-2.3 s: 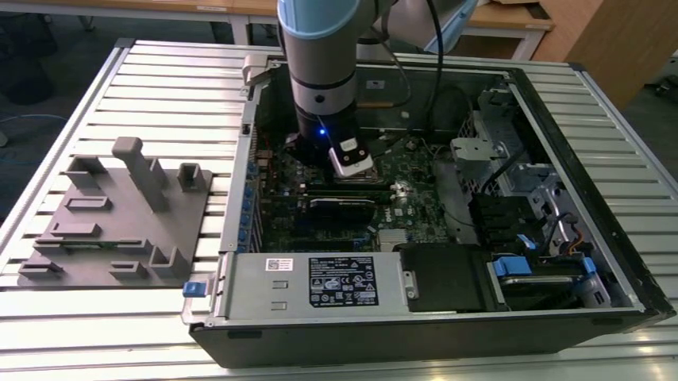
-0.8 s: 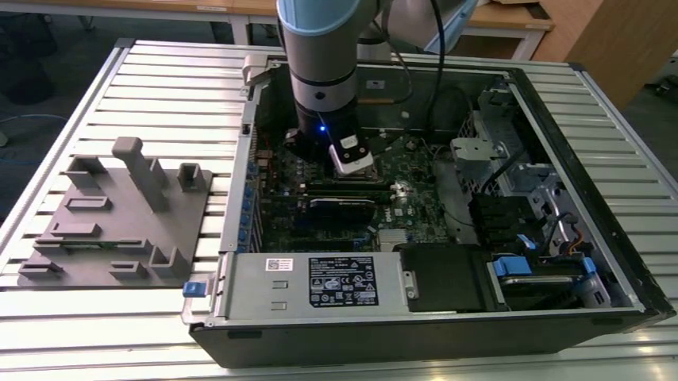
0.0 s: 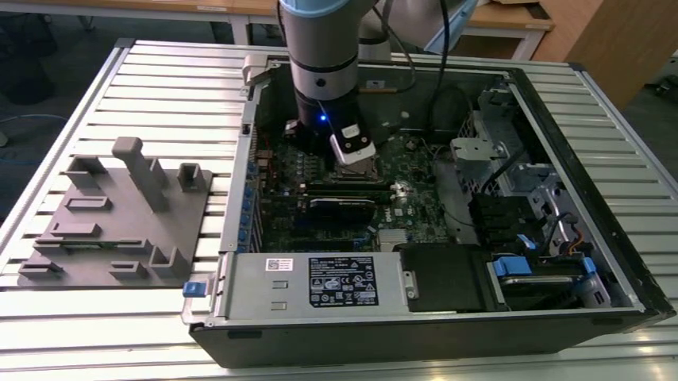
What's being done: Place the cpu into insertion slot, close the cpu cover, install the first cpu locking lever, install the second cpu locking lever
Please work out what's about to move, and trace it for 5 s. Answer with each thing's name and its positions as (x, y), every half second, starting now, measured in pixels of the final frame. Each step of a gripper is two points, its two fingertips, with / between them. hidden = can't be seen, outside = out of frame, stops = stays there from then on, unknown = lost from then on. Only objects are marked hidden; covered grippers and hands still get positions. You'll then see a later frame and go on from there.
gripper: (332, 174)/(332, 174) (332, 170)/(332, 170) (332, 167)/(332, 167) (333, 165)/(333, 165) (335, 166)/(335, 166) (342, 166)/(342, 166) (344, 167)/(344, 167) (344, 170)/(344, 170) (344, 172)/(344, 172) (343, 174)/(343, 174) (341, 177)/(341, 177)

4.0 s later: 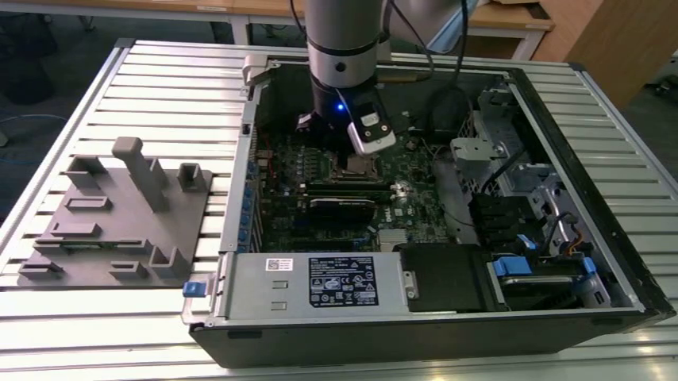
gripper: (344, 172)/(344, 172) (343, 174)/(343, 174) (341, 177)/(341, 177) (339, 181)/(339, 181) (337, 184)/(337, 184) (335, 187)/(335, 187) stops

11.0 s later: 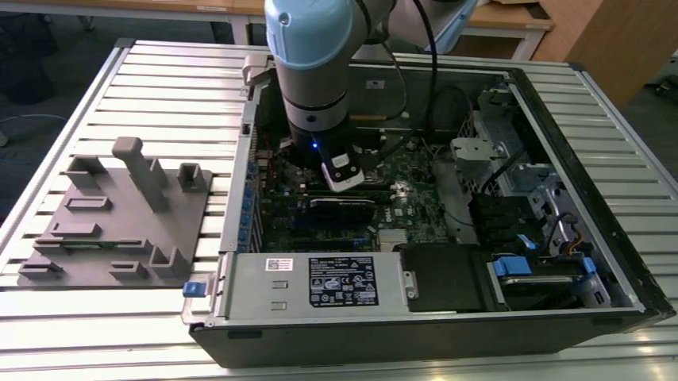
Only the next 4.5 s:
gripper: (326, 184)/(326, 184) (326, 182)/(326, 182) (326, 179)/(326, 179) (326, 177)/(326, 177) (328, 177)/(328, 177) (330, 176)/(330, 176) (336, 174)/(336, 174) (342, 173)/(342, 173) (346, 171)/(346, 171) (351, 169)/(351, 169)

